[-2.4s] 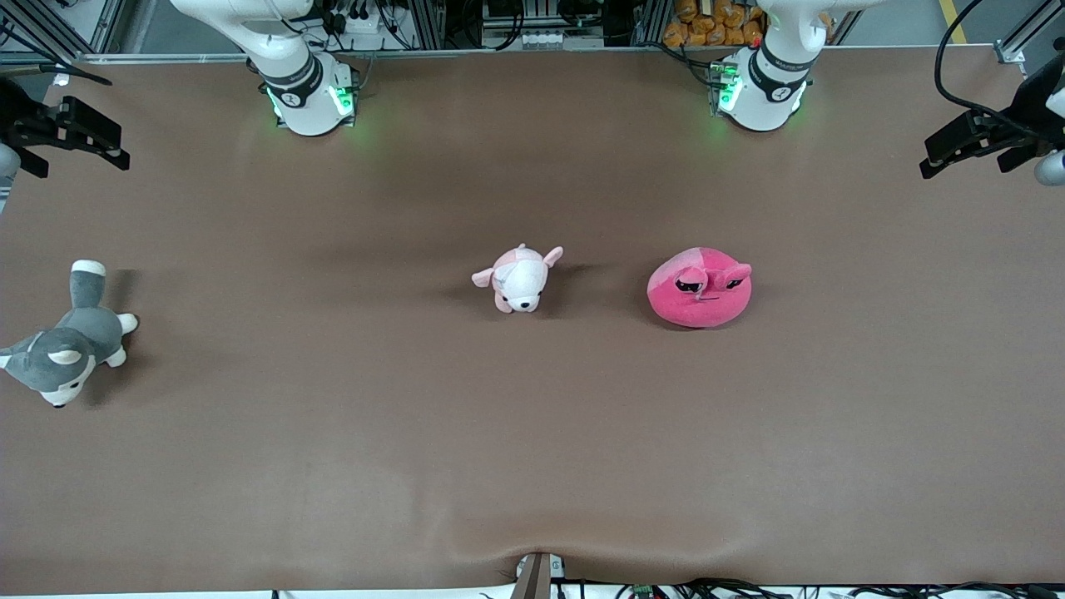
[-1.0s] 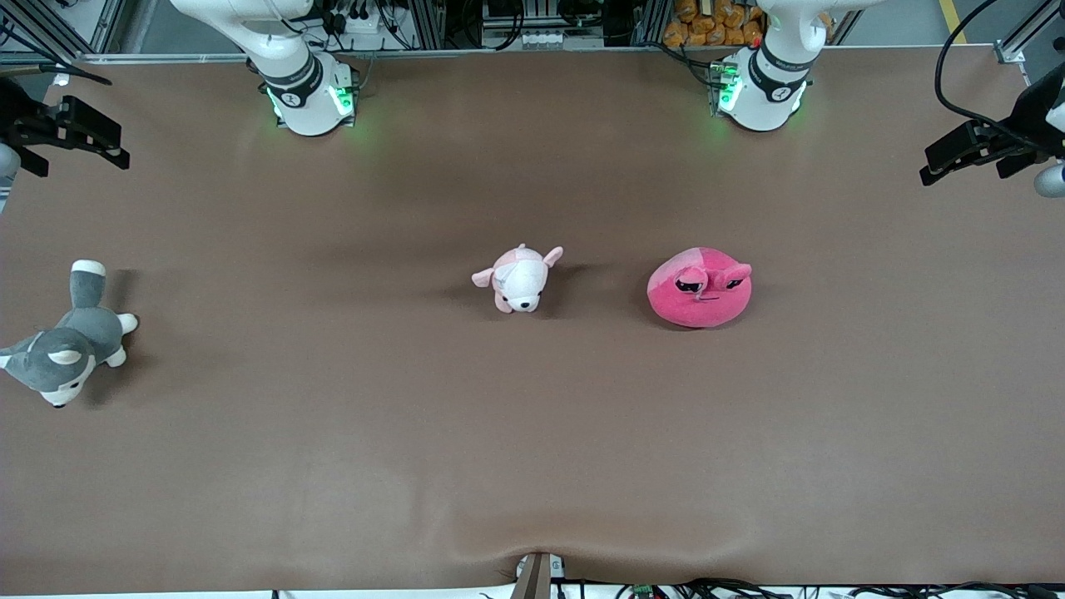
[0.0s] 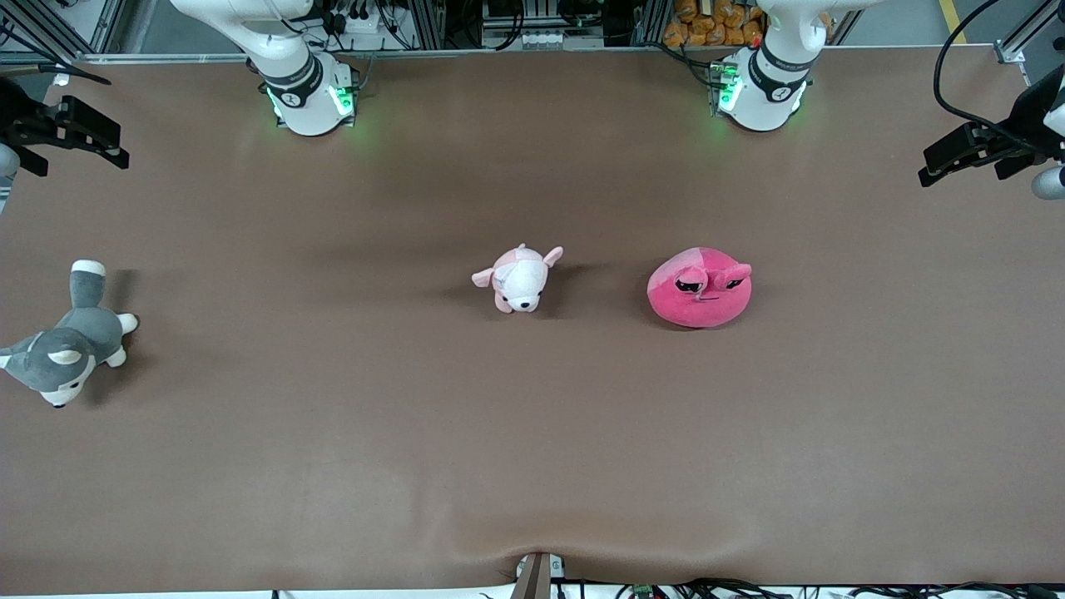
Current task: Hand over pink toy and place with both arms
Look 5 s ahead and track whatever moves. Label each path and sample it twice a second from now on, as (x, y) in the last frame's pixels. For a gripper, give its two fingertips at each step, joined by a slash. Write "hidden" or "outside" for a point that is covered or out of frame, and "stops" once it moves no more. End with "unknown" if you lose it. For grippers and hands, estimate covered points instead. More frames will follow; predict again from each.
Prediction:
robot's left gripper: (927, 184)/(998, 175) (926, 187)/(995, 173) (924, 189)/(993, 174) (923, 191)/(991, 177) (920, 194)/(988, 179) (907, 222)/(965, 195) (864, 266)/(892, 219) (794, 288)/(799, 235) (750, 298)/(748, 254) (735, 285)/(734, 260) (737, 281)/(736, 274)

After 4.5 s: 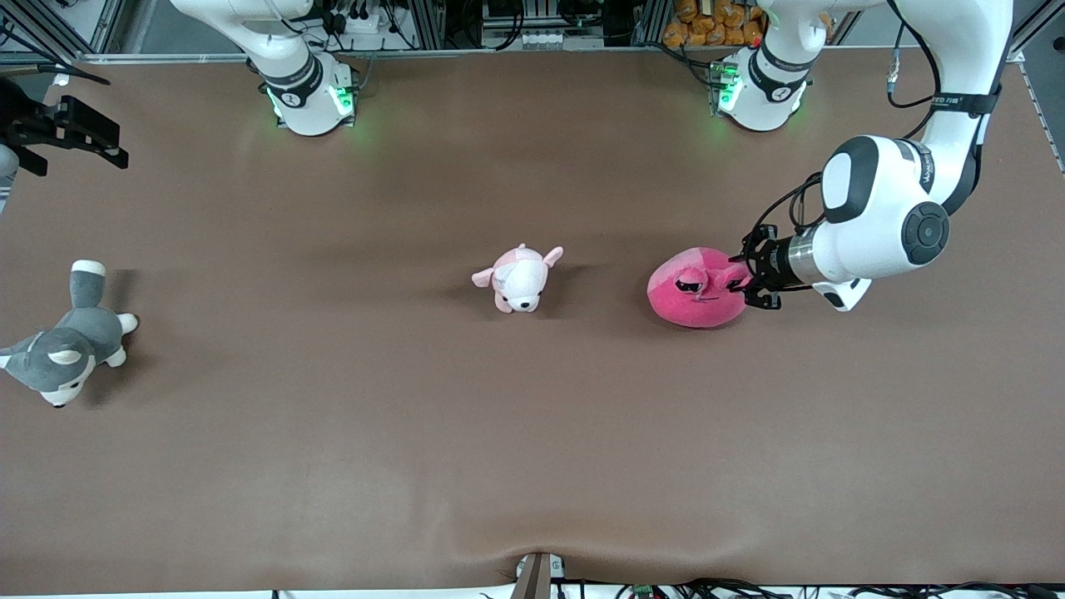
round bright pink plush toy: (699, 288) (707, 294) (692, 290) (637, 264) (560, 238) (511, 225) (500, 224) (496, 225) (477, 241) (412, 276) (327, 311)
robot's left gripper: (736, 286)/(734, 258) (737, 281)/(736, 274) (737, 271)/(736, 265) (669, 229)/(668, 221) (583, 208)/(581, 201) (531, 193)/(529, 186) (513, 193)/(512, 186) (511, 192)/(510, 185) (533, 212)/(527, 187) (656, 254)/(660, 194) (777, 268)/(811, 220)
robot's right gripper: (49, 169)/(124, 162) (50, 170)/(124, 163) (51, 186)/(123, 180) (65, 228)/(132, 229) (223, 200)/(259, 239) (384, 180)/(403, 237) (455, 184)/(467, 240) (454, 207)/(459, 228) (448, 218)/(450, 228) (360, 269)/(360, 279) (264, 320)/(265, 329)

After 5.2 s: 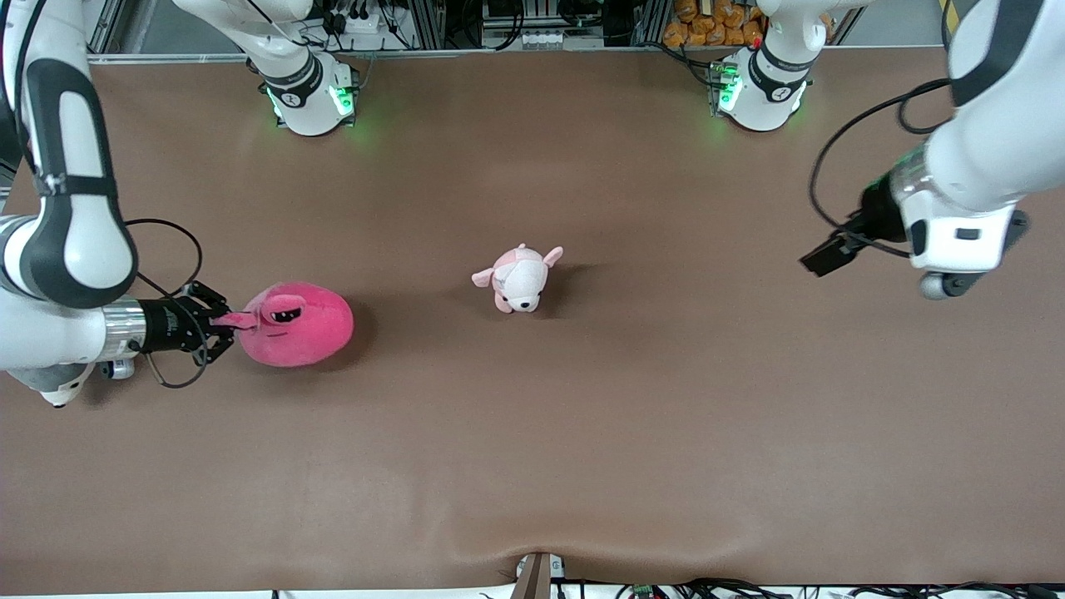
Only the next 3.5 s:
robot's left gripper: (815, 263)/(860, 221) (869, 244)/(930, 217) (900, 225)/(970, 206) (900, 205)/(971, 187) (897, 203)/(967, 185) (900, 187)/(971, 175) stops
robot's right gripper: (246, 315)/(248, 324) (249, 300)/(252, 313) (192, 278)/(209, 328) (194, 228)/(226, 271) (89, 164)/(164, 165) (82, 154)/(156, 145) (70, 149)/(145, 140) (69, 153)/(144, 143)

